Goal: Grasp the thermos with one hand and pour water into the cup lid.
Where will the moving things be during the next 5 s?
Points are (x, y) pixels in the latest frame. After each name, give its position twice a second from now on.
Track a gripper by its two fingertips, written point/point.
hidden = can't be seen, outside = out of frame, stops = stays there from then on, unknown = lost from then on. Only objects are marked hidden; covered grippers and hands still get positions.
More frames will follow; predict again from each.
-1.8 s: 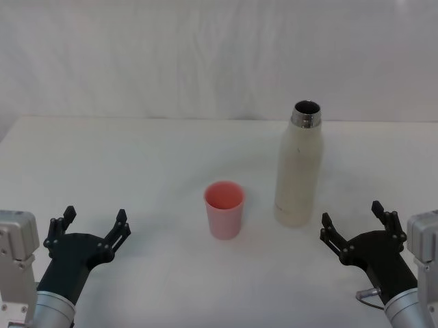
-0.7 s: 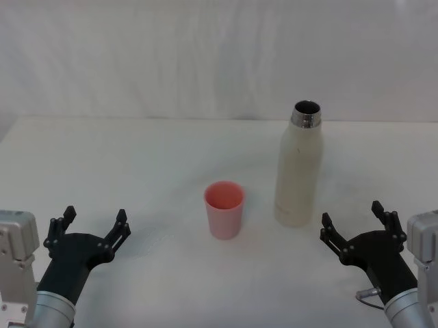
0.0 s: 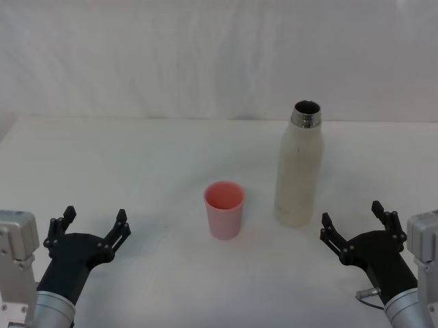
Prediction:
robot's right gripper: (328, 216)/(375, 207) (327, 214)/(374, 204) (318, 207)/(363, 197) (306, 199)/(348, 189) (297, 188)/(338, 177) (292, 183)/(333, 173) (290, 179)/(331, 169) (289, 178)/(330, 168) (287, 174)/(327, 164) (283, 172)/(323, 162) (283, 168)/(323, 158)

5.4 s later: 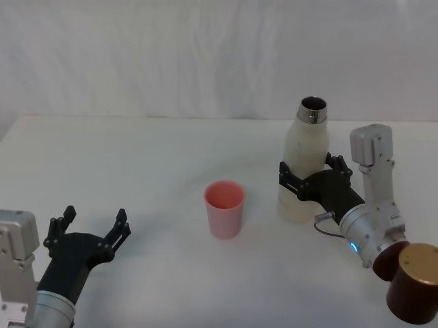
cream thermos with steel neck: (305, 163) (304, 163) (304, 163) (307, 159) (310, 155) (320, 150) (321, 159) (319, 166) (311, 169) (302, 170) (298, 171)
robot's right gripper: (284, 166)/(324, 156) (285, 166)/(323, 156) (285, 166)/(323, 156) (285, 164)/(323, 155) (291, 159)/(329, 148) (301, 160)/(341, 143) (303, 172)/(341, 147) (297, 180)/(332, 151) (292, 185)/(324, 153) (284, 187)/(312, 153) (283, 189)/(308, 154)

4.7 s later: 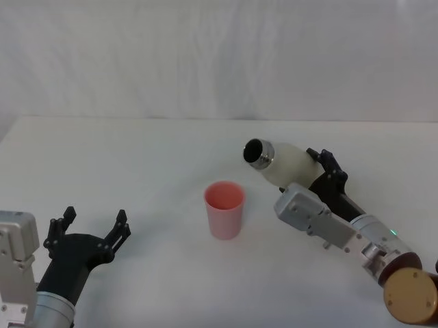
robot's right gripper: (284, 188)/(310, 154) (284, 189)/(308, 155) (282, 191)/(304, 156) (280, 192)/(299, 156) (285, 190)/(302, 154) (287, 191)/(302, 155) (287, 192)/(299, 156) (285, 190)/(296, 153) stops

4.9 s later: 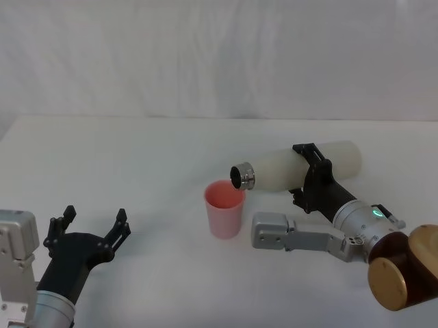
robot's right gripper: (289, 188)/(297, 151) (290, 186)/(297, 150) (291, 186)/(296, 149) (291, 186)/(296, 149) (290, 184)/(294, 147) (288, 183)/(292, 146) stops

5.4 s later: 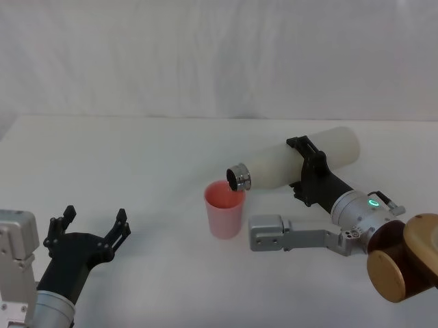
cream thermos with steel neck: (296, 159) (296, 159) (296, 159) (296, 159) (299, 156) (303, 153) (308, 150) (314, 143) (318, 141) (321, 145) (322, 148)
robot's right gripper: (288, 182)/(290, 145) (288, 181)/(290, 145) (288, 182)/(290, 146) (288, 182)/(289, 146) (287, 182)/(289, 145) (288, 177)/(299, 140) (294, 172)/(314, 136) (298, 161)/(328, 128) (301, 155)/(337, 126) (301, 154)/(340, 132) (301, 157)/(341, 142)

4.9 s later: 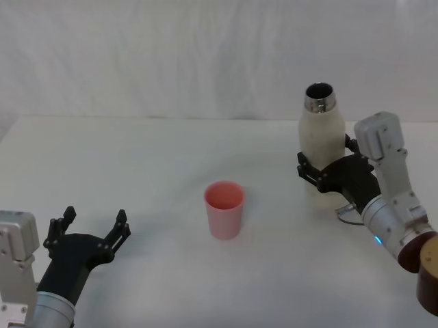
cream thermos with steel neck: (324, 148) (316, 152) (308, 156) (302, 159) (301, 160) (301, 162) (298, 165) stops
robot's right gripper: (302, 156)/(342, 140) (295, 159)/(334, 147) (288, 160)/(325, 150) (282, 163)/(319, 152) (283, 164)/(319, 154) (282, 167)/(319, 156) (279, 170)/(316, 158) (278, 173)/(314, 161) stops

